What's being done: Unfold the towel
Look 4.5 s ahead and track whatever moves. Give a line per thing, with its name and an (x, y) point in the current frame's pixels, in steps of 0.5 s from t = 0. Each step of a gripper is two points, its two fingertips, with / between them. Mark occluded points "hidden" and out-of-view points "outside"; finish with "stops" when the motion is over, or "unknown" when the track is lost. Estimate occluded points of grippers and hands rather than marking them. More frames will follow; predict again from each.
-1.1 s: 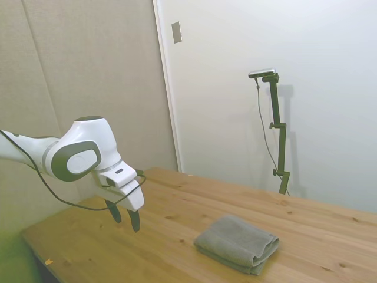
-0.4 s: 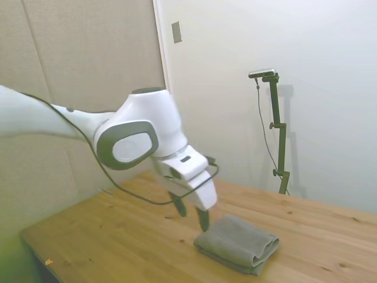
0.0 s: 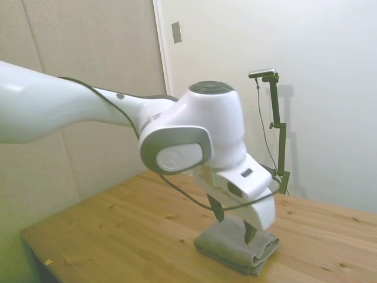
gray towel: (237, 244) (237, 244) (237, 244) (237, 244) (237, 244) (237, 242) (236, 240) (233, 237) (225, 235) (217, 233)
gripper: (252, 243)/(226, 222) (268, 266)/(243, 238) (259, 264)/(235, 238) (259, 270)/(235, 243) (256, 266)/(236, 244) (249, 262)/(239, 250) (245, 241)/(244, 241) (218, 198)/(218, 198) (189, 182)/(189, 182) (172, 191)/(172, 191)

